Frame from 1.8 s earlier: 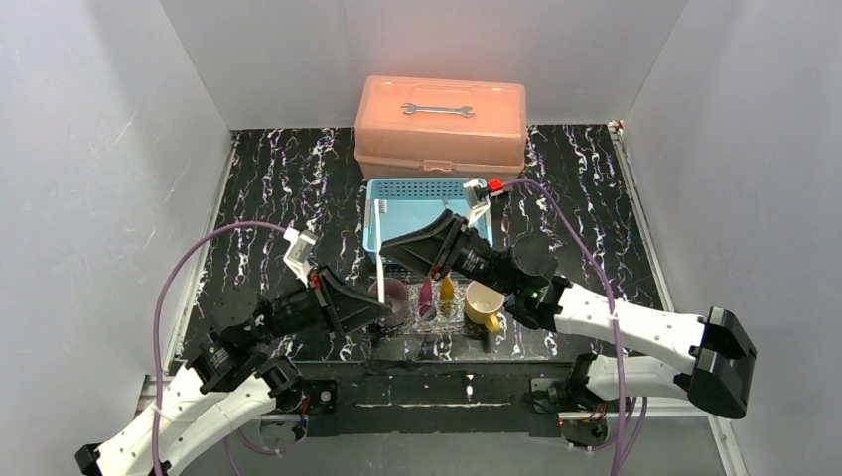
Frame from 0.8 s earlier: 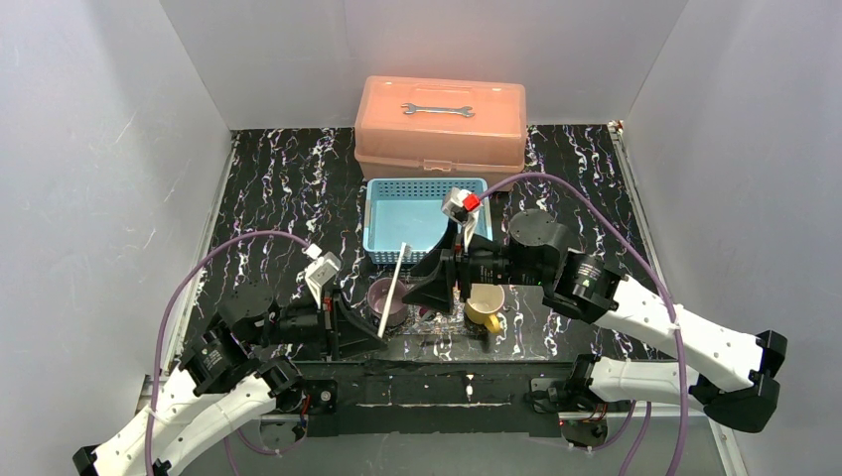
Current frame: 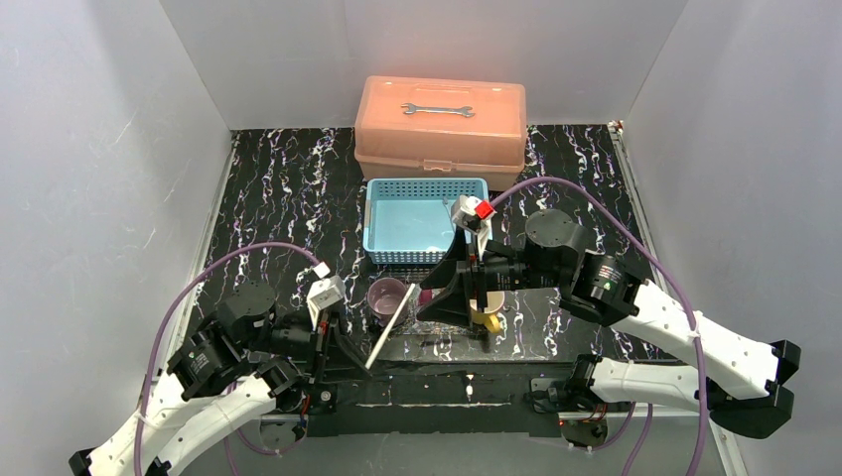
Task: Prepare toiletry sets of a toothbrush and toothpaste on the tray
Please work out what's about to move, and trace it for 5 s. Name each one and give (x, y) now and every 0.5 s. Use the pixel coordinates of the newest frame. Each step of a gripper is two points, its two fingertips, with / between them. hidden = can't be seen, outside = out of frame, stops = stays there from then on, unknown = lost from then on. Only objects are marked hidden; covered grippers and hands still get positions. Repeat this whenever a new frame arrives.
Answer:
white toothbrush: (389, 326) (388, 336) (387, 340) (387, 341) (388, 341) (391, 341) (406, 339) (436, 327) (461, 312) stops
robot's left gripper: (373, 372)/(372, 375) (369, 381)/(368, 384) (367, 382)/(366, 385) (367, 382)/(367, 385) (367, 381)/(366, 384) (368, 367)/(368, 386) (364, 338)/(375, 369) (354, 316)/(374, 343) (359, 314)/(381, 338) stops
robot's right gripper: (417, 315)/(420, 285) (405, 314)/(407, 290) (404, 316)/(406, 301) (404, 315)/(405, 307) (404, 315)/(405, 311) (405, 315)/(405, 312) (428, 314)/(429, 311) (463, 292)/(466, 289) (476, 286)/(479, 283) stops

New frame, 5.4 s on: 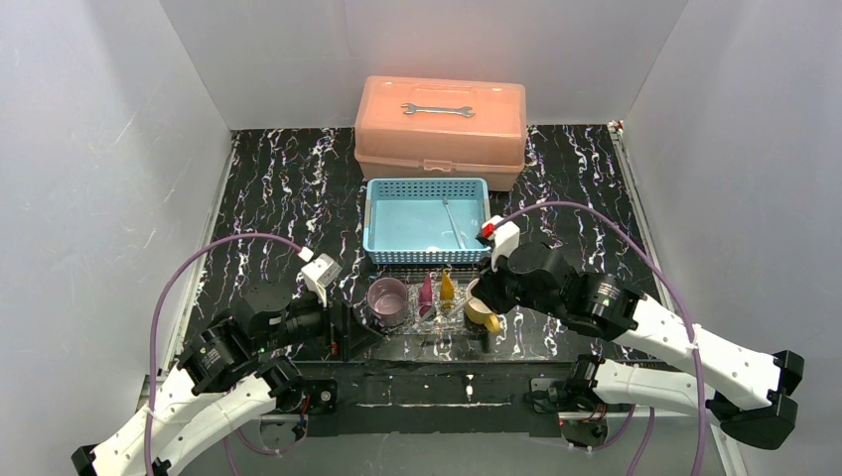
robot's left gripper: (360, 313)/(382, 338) (360, 313)/(382, 338) (360, 313)/(382, 337) (360, 313)/(382, 337) (360, 313)/(382, 337) (360, 313)/(382, 337) (360, 312)/(382, 337) (360, 312)/(382, 337) (360, 312)/(382, 336) (351, 292)/(380, 313) (345, 257)/(381, 276)
robot's right gripper: (473, 290)/(476, 287) (470, 288)/(474, 286) (467, 291)/(471, 289) (467, 294)/(471, 291) (468, 299)/(472, 297) (464, 303)/(468, 301) (463, 305)/(469, 302) (464, 307)/(471, 302) (463, 301)/(478, 292) (451, 284)/(482, 262) (462, 220)/(497, 204)

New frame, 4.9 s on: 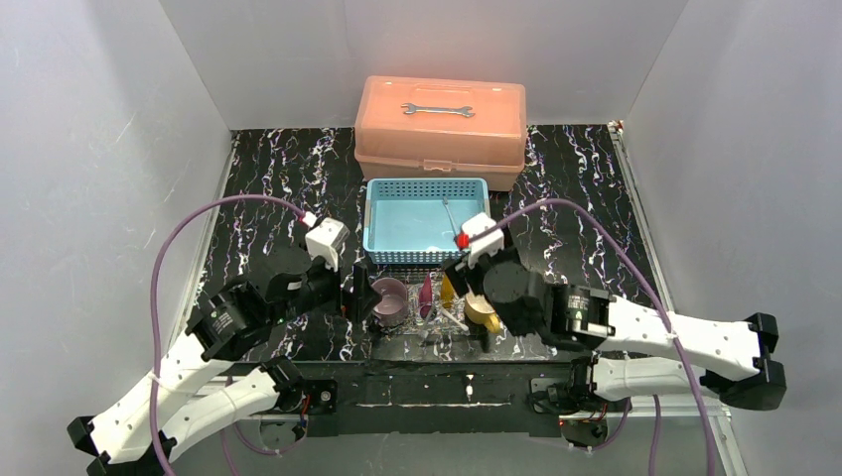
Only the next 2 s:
robot's left gripper: (349, 276)/(382, 296) (335, 239)/(374, 254) (299, 217)/(338, 216) (288, 237)/(328, 239) (289, 261)/(327, 265)
robot's right gripper: (450, 257)/(483, 237) (479, 196)/(514, 185) (523, 180)/(561, 181) (532, 206)/(572, 207) (544, 225)/(584, 224)

